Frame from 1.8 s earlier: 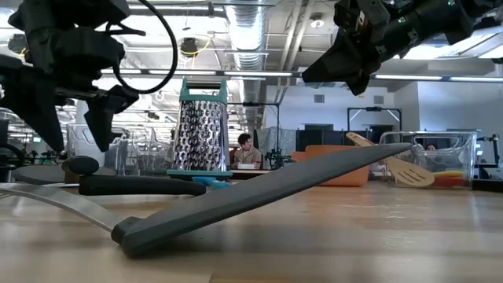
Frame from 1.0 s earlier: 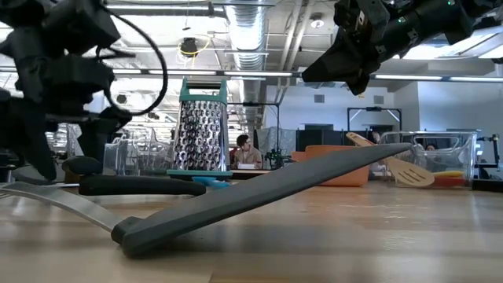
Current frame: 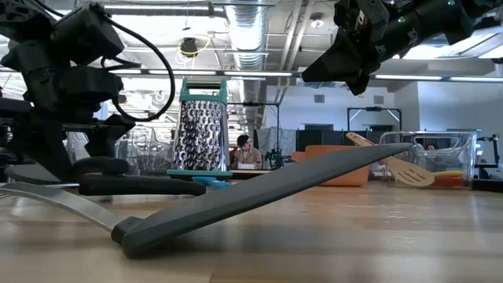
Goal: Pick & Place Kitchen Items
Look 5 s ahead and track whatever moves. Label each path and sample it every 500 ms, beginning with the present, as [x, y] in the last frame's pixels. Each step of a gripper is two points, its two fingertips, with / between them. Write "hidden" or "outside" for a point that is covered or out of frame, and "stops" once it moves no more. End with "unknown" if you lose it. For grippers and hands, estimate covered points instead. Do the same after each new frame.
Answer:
grey serving spoon with black handle: [67, 170] [73, 170] [80, 167] [88, 160] [97, 153] [149, 76] [145, 25] [150, 34] [151, 92] [140, 136] [131, 149]
robot's left gripper: [110, 177]/[75, 181] [109, 176]/[81, 179] [103, 176]/[93, 177] [101, 176]/[97, 176] [116, 163]/[113, 163] [181, 61]/[179, 60] [183, 2]/[184, 2] [165, 7]/[167, 7] [165, 83]/[167, 83] [155, 125]/[157, 125] [147, 138]/[149, 138]

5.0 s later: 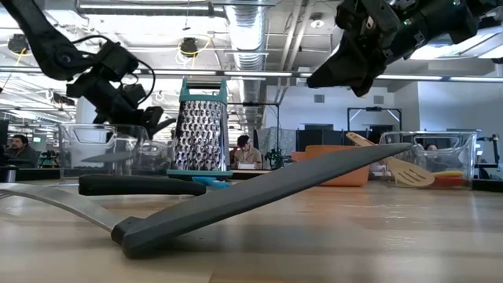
grey serving spoon with black handle: [131, 149] [132, 155] [132, 160] stops
robot's left gripper: [147, 138]/[149, 138] [146, 140]/[151, 140] [144, 140]/[153, 140] [150, 137]/[161, 136] [165, 100]/[174, 97] [171, 44]/[175, 36] outside outside outside outside outside
robot's right gripper: [308, 84]/[308, 84] [310, 88]/[310, 88] [311, 88]/[311, 88] [311, 89]/[311, 89] [311, 89]/[311, 89] [311, 89]/[311, 89] [311, 89]/[311, 89] [311, 89]/[311, 89] [311, 89]/[311, 89] [311, 88]/[311, 88] [289, 108]/[289, 108]

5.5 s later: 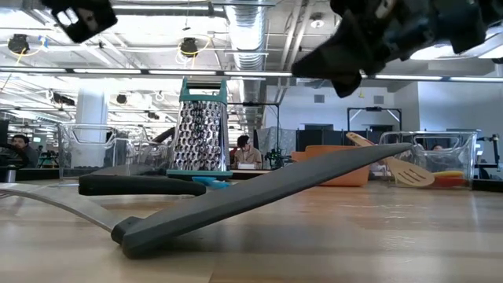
robot's left gripper: [111, 1]/[111, 1] [64, 109]/[64, 109] [77, 151]/[77, 151] [90, 155]/[85, 149] [90, 157]/[80, 145] [79, 179]/[76, 170] [71, 194]/[67, 183] [73, 202]/[72, 194] [87, 191]/[81, 183] [127, 137]/[127, 118] [85, 147]/[85, 143]
robot's right gripper: [292, 71]/[292, 71] [298, 82]/[298, 82] [299, 84]/[299, 84] [304, 94]/[304, 94] [304, 94]/[304, 94] [304, 94]/[304, 94] [304, 94]/[304, 94] [304, 94]/[304, 94] [303, 92]/[303, 92] stops

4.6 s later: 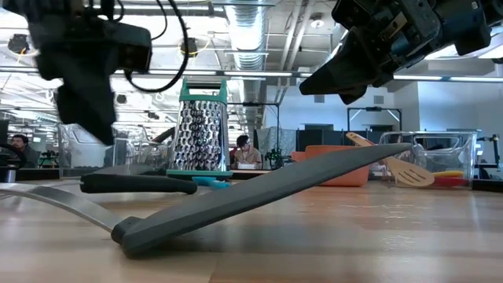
grey spatula with black handle: [83, 184] [87, 183] [91, 181] stops
robot's left gripper: [114, 139]/[115, 119] [74, 168]/[74, 167] [95, 195]/[95, 195] [133, 190]/[133, 190] [163, 97]/[163, 97] [169, 33]/[169, 33] [135, 103]/[135, 103] [118, 133]/[118, 133] [141, 160]/[150, 158] [141, 172]/[153, 169] [138, 187]/[150, 184]

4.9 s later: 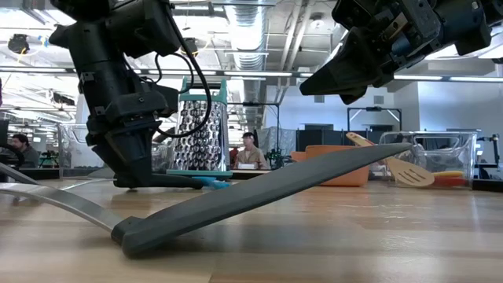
grey spatula with black handle: [94, 180] [94, 180] [94, 179] [91, 170] [98, 83] [122, 41] [126, 76] [127, 116] [126, 150] [126, 158] [126, 159]
robot's left gripper: [136, 186]/[148, 183] [132, 192]/[145, 190] [139, 190]/[143, 190] [142, 173]/[144, 172] [178, 76]/[180, 72] [164, 5]/[167, 3] [160, 35]/[163, 35] [145, 86]/[149, 86] [149, 127]/[153, 127] [147, 132]/[158, 133] [167, 76]/[174, 71]

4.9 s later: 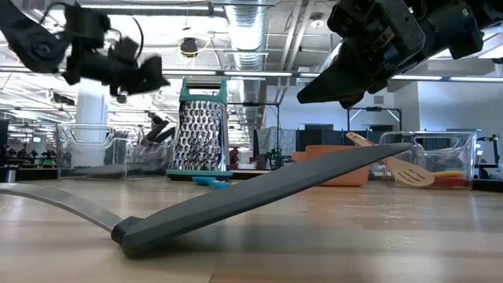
grey turner with steel neck and black handle: [204, 203] [204, 203] [204, 203] [204, 203] [204, 203] [204, 203] [205, 203] [205, 203] [166, 190] [172, 180] [174, 180]
robot's left gripper: [160, 90]/[170, 87] [184, 32]/[184, 32] [192, 19]/[192, 19] outside outside outside [14, 28]/[13, 28] outside [151, 207]/[151, 207] [204, 201]/[204, 201] [221, 57]/[221, 57]
robot's right gripper: [299, 100]/[299, 100] [294, 88]/[294, 88] [291, 80]/[291, 80] [290, 63]/[290, 63] [291, 61]/[291, 61] outside outside outside outside outside outside

